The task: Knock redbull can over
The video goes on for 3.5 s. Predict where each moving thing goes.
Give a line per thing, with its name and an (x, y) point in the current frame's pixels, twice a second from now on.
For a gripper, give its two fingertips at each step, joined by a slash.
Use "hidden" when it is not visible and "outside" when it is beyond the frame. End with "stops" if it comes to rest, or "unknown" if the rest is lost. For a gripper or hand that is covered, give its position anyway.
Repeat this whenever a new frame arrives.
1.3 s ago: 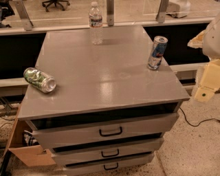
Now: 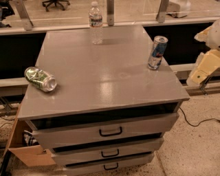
blue and silver Red Bull can: (157, 53) (157, 53) (157, 53) (157, 53) (155, 53) (144, 56) (130, 64) (132, 63)
robot gripper: (190, 84)/(195, 38) (178, 81)/(185, 40) (168, 77)/(177, 40) (160, 74)/(169, 41) (151, 74)/(160, 42) (136, 74)/(147, 42) (124, 73)/(136, 40) (130, 71)/(141, 38)

